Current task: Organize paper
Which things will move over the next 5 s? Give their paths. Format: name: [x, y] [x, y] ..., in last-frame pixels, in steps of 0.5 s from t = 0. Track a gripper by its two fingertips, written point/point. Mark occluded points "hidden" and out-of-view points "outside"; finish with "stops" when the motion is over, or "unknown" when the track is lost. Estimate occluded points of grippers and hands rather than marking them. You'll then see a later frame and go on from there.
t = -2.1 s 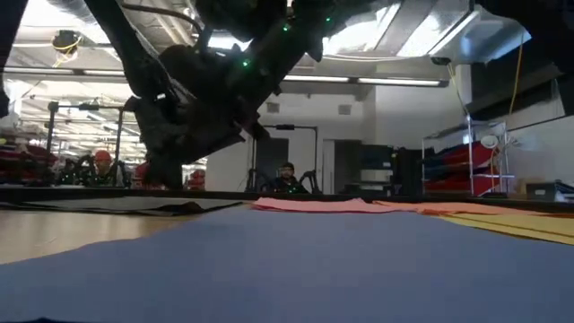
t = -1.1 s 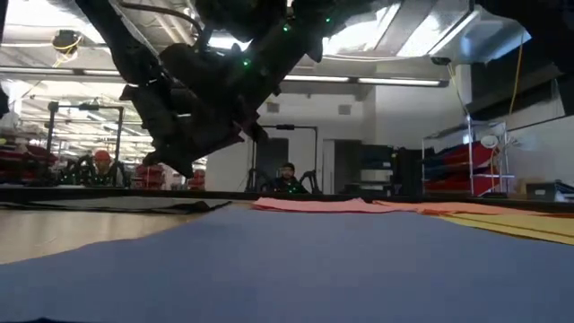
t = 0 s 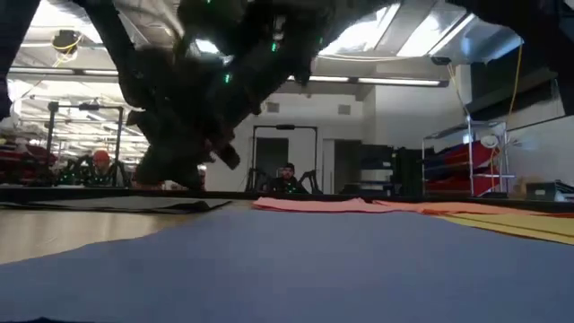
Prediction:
left gripper: [194, 192]/[202, 189] [182, 207]/[203, 205] [180, 209]/[199, 207] [180, 210]/[197, 208] [180, 203]/[199, 199] [180, 202]/[198, 199] [178, 209]/[197, 206] [176, 211]/[193, 208] [179, 197]/[197, 194] [195, 135]/[222, 131] [176, 112]/[222, 87]
right gripper: [135, 180]/[142, 184] [151, 208]/[157, 210] [151, 209]/[157, 211] [149, 208]/[156, 211] [142, 206]/[149, 208] [136, 203]/[143, 205] [143, 211]/[150, 213] [147, 210]/[153, 212] [150, 195]/[156, 198] [193, 151]/[199, 154] [309, 186]/[314, 187]

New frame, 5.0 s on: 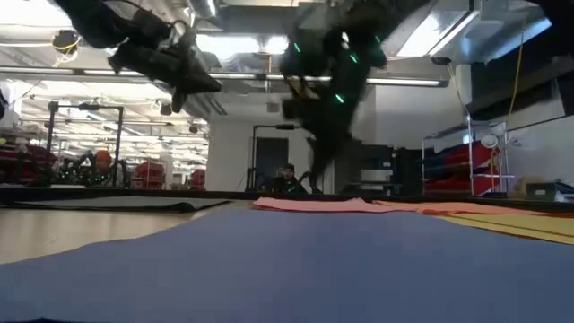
pink paper sheet: [324, 205] [314, 205] stops
left gripper: [176, 112]/[222, 87] [166, 115]/[218, 85] [175, 107]/[223, 77] [156, 98]/[202, 63] [130, 89]/[175, 47] [104, 80]/[148, 31] [105, 99]/[152, 55] [106, 115]/[156, 74] [105, 122]/[158, 83] [103, 127]/[160, 90] [100, 121]/[160, 84]
right gripper: [309, 186]/[314, 187] [323, 208]/[327, 209] [314, 171]/[318, 172] [354, 129]/[358, 131] [406, 87]/[411, 89] [458, 44]/[463, 47] [448, 68]/[452, 72] [440, 91]/[443, 95] [438, 108]/[441, 112] [436, 115]/[439, 119] [435, 108]/[438, 113]

